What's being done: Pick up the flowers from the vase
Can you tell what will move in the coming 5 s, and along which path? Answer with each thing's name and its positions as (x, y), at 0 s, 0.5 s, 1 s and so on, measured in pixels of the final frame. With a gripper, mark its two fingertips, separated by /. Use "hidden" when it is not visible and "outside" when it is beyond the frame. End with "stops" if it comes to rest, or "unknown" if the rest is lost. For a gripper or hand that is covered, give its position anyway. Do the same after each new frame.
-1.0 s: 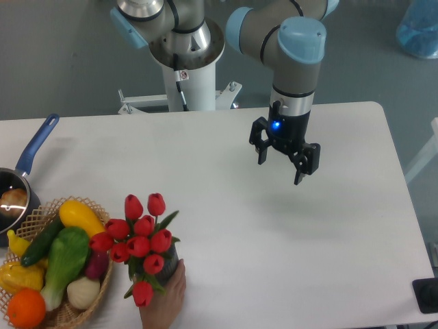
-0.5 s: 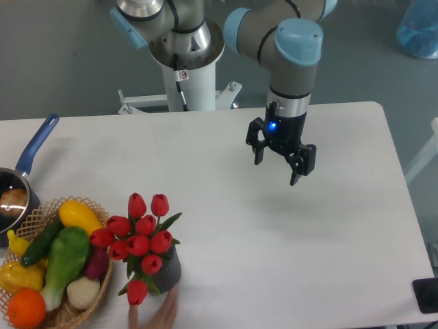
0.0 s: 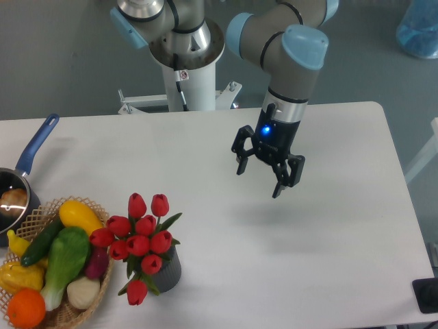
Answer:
red tulip bouquet: (138, 245) (138, 245) (138, 245) (138, 245) (138, 245) (137, 246) (135, 247) (134, 247) (134, 244) (138, 229) (153, 209)
gripper: (274, 196)/(241, 175) (235, 208)/(203, 182) (194, 230)/(166, 198) (183, 234)/(156, 200) (182, 245)/(155, 210) (173, 258)/(147, 222) (157, 258)/(140, 232) (147, 248)/(145, 245) (146, 244)/(146, 244) (146, 229)/(146, 229) (156, 211)/(156, 211)

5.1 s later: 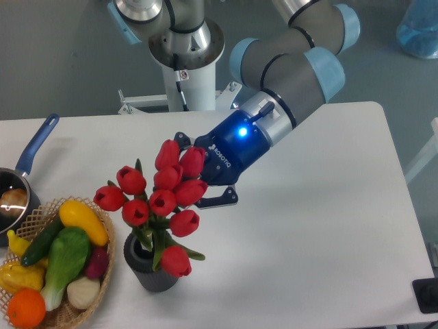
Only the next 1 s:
red tulip bouquet: (157, 205) (180, 190) (240, 179)
gripper: (159, 209)/(159, 209) (167, 193)/(167, 193) (228, 188)/(228, 188)

